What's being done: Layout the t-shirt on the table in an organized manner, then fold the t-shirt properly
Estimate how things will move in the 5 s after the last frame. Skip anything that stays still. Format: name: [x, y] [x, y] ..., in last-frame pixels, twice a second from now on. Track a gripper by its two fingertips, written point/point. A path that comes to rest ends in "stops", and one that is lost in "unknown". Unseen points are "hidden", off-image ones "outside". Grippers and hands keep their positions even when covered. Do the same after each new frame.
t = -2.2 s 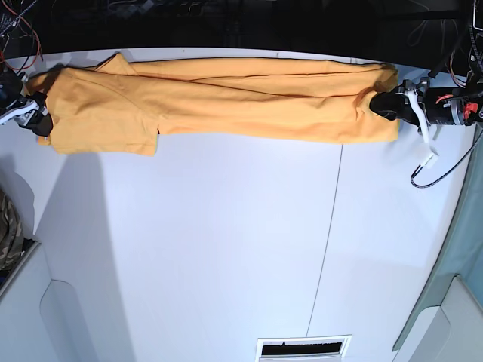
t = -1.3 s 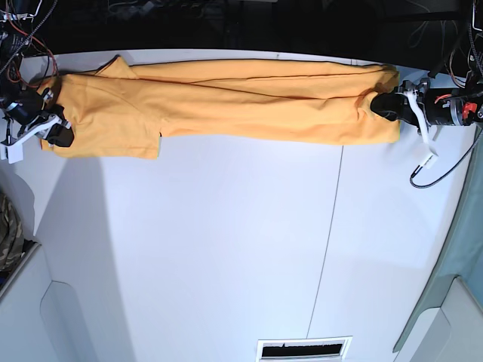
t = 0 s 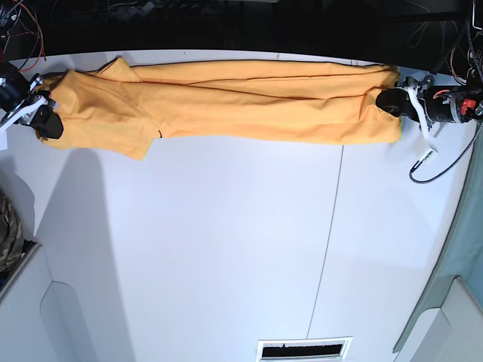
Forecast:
yellow t-shirt: [213, 105] [212, 105] [212, 104] [204, 110] [186, 134] [179, 150] [188, 132] [200, 122] [206, 118] [206, 115] [206, 112]
robot's right gripper: [59, 139]/[58, 139] [55, 128]/[48, 127] [52, 145]/[49, 145] [50, 187]/[50, 187] [77, 270]/[77, 270] [96, 317]/[96, 317] [86, 258]/[86, 258] [69, 191]/[69, 191] [74, 135]/[74, 135] [74, 104]/[74, 105] [52, 116]/[52, 116]

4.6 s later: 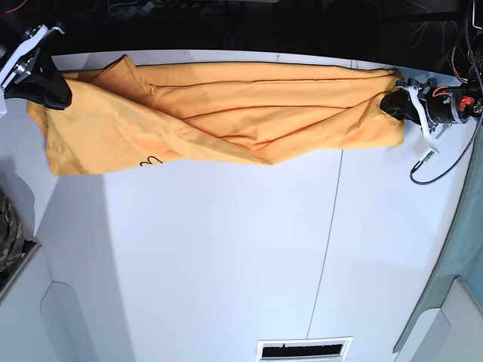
yellow t-shirt: [205, 115] [207, 111] [205, 109] [207, 111] [207, 111] [207, 111] [207, 111] [207, 111] [205, 113] [205, 120] [191, 122]
robot's left gripper: [388, 111]/[380, 105] [389, 113]/[380, 107] [389, 113]/[381, 107] [389, 117]/[379, 110] [392, 144]/[380, 133] [406, 144]/[388, 138] [416, 130]/[396, 126] [388, 116]/[370, 113] [385, 118]/[383, 118] [389, 152]/[386, 150] [272, 152]/[269, 150]
robot's right gripper: [69, 104]/[69, 105] [43, 127]/[43, 127] [33, 152]/[32, 152] [54, 150]/[44, 148] [42, 170]/[42, 170] [110, 122]/[110, 122] stops

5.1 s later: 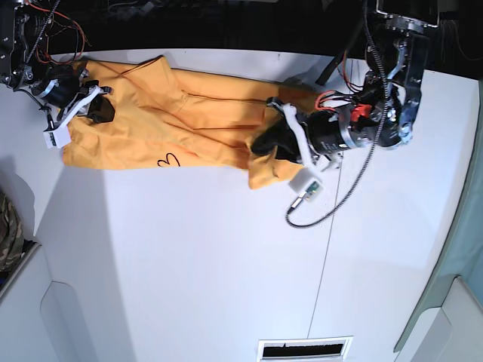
yellow t-shirt: [186, 122] [183, 123] [183, 123] [183, 123] [183, 123] [184, 129] [185, 138] [187, 137] [188, 128] [189, 128] [192, 136]
robot's left gripper: [252, 149]/[248, 145] [187, 127]/[170, 108] [191, 130]/[173, 111] [226, 166]/[205, 149] [276, 174]/[256, 158] [314, 142]/[294, 135] [264, 132]/[245, 129] [268, 132]/[250, 129] [290, 157]/[287, 155] [196, 70]/[193, 68] [231, 127]/[228, 126]
robot's right gripper: [113, 122]/[113, 122] [98, 142]/[84, 142] [58, 139]/[36, 135] [80, 131]/[61, 126] [76, 125]/[69, 123] [46, 136]/[45, 136] [102, 186]/[100, 186] [243, 115]/[223, 130] [181, 223]/[181, 223] [173, 221]/[173, 221] [151, 161]/[151, 161]

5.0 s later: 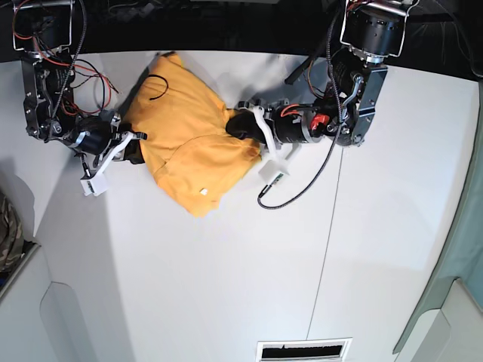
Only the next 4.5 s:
yellow t-shirt: [192, 136] [216, 131] [214, 129] [212, 129] stops
robot's left gripper: [231, 127]/[228, 126] [240, 161]/[237, 159] [261, 178]/[258, 176] [226, 107]/[223, 105] [240, 117]/[238, 115] [238, 124]/[235, 121] [261, 130]/[258, 127] [342, 53]/[339, 50] outside outside
robot's right gripper: [151, 161]/[151, 161] [178, 126]/[178, 126] [152, 174]/[151, 174] [197, 127]/[197, 127] [195, 161]/[195, 161] [178, 164]/[178, 164] [165, 209]/[165, 209] [75, 123]/[75, 123] outside outside

